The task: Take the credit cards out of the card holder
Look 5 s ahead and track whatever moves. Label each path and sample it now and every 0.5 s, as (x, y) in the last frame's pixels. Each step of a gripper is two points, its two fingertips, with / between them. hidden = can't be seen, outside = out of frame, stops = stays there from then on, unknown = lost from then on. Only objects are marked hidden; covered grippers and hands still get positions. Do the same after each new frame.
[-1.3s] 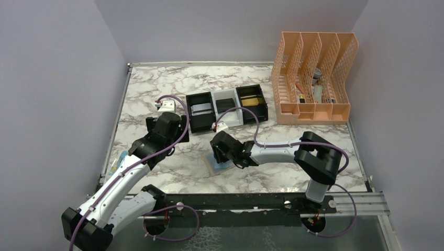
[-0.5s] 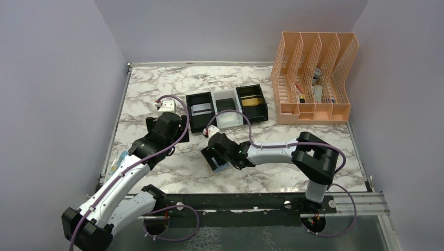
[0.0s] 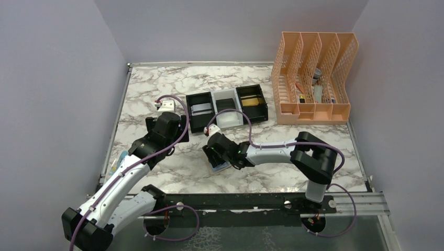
robot's left gripper: (160, 132)/(183, 131) (160, 132)/(183, 131) (167, 133)/(189, 132) (196, 152)/(205, 150) (211, 161)/(217, 160) (214, 162)/(220, 161) (214, 164)/(220, 163) stops

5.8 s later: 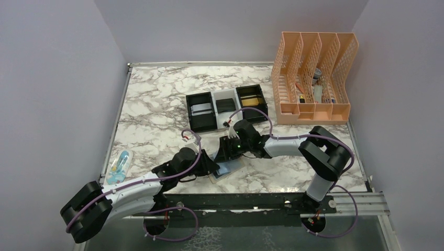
robot's left gripper: (217, 166)/(219, 166) (216, 167)/(219, 167) (219, 165)/(221, 165) (219, 162)/(222, 162) (198, 151)/(203, 150) (189, 153)/(194, 151) (192, 155)/(197, 153) (202, 155)/(206, 154) (209, 158)/(212, 158) (215, 168)/(220, 167) (220, 167)/(225, 167)
robot's right gripper: (215, 161)/(221, 159) (223, 159)/(225, 159) (224, 159)/(226, 160) (224, 158)/(228, 158) (221, 159)/(230, 154) (215, 166)/(227, 157) (215, 164)/(226, 156) stops

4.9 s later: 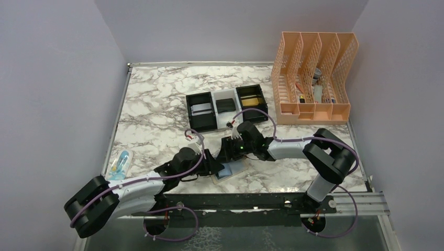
robot's left gripper: (219, 167)/(224, 167) (223, 166)/(227, 166) (233, 159)/(238, 159) (229, 159)/(235, 159) (222, 165)/(228, 165) (221, 165)/(228, 164) (226, 161)/(233, 161) (226, 162)/(233, 161) (227, 163)/(234, 163) (228, 164)/(232, 163) (231, 163)/(232, 163)
robot's right gripper: (216, 161)/(223, 158) (215, 159)/(225, 156) (233, 141)/(247, 139) (236, 149)/(244, 147) (231, 155)/(237, 153) (231, 163)/(236, 161) (233, 164)/(238, 162) (233, 163)/(239, 161) (233, 163)/(239, 161) stops

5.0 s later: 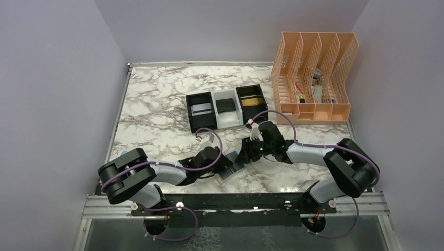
black credit card: (234, 162) (234, 162) (232, 163) (233, 163) (233, 163) (232, 163) (230, 162) (228, 161) (224, 158) (219, 154) (221, 148)
robot's left gripper: (231, 163)/(233, 163) (231, 163)/(231, 163) (229, 164)/(229, 164) (230, 163)/(230, 163) (230, 164)/(231, 164) (231, 164)/(232, 163) (234, 163)/(234, 162) (228, 166)/(228, 166) (224, 159)/(224, 159) (220, 155)/(220, 155) (223, 150)/(223, 150)
robot's right gripper: (236, 161)/(240, 159) (236, 160)/(241, 158) (236, 160)/(241, 159) (233, 157)/(238, 155) (233, 160)/(238, 158) (234, 160)/(238, 158) (234, 160)/(238, 158) (234, 159)/(239, 158) (239, 148)/(245, 145) (242, 146)/(258, 140) (238, 150)/(244, 143)

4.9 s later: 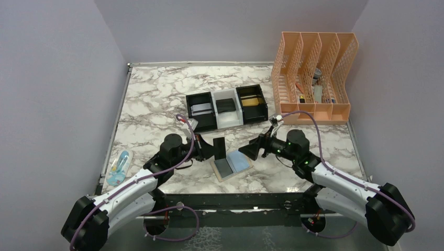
black credit card: (219, 148) (225, 150) (229, 153) (230, 155) (230, 156) (230, 156) (231, 154) (236, 138) (235, 117) (227, 108) (223, 106)
robot's left gripper: (219, 149)/(220, 149) (225, 152)/(225, 152) (229, 154)/(229, 154) (228, 157)/(228, 158) (227, 158)/(227, 159) (228, 159)/(228, 159) (227, 156)/(229, 159) (203, 139)/(220, 143) (172, 135)/(194, 135) (159, 135)/(181, 131) (155, 134)/(177, 130)
robot's right gripper: (239, 149)/(249, 142) (235, 152)/(236, 149) (232, 151)/(232, 150) (232, 152)/(232, 152) (232, 153)/(232, 152) (230, 155)/(229, 154) (229, 154)/(229, 153) (236, 137)/(236, 137) (236, 116)/(237, 115) (229, 100)/(230, 99) (228, 100)/(229, 99)

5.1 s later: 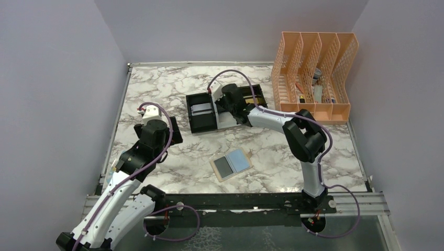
robot's right gripper: (226, 98)/(227, 98) (225, 98)/(225, 97) (222, 101)/(223, 99) (223, 106)/(224, 103) (222, 105)/(224, 102) (223, 106)/(224, 102) (226, 106)/(229, 102) (228, 105)/(229, 105) (226, 113)/(226, 113) (229, 110)/(229, 110) (229, 110)/(230, 109)

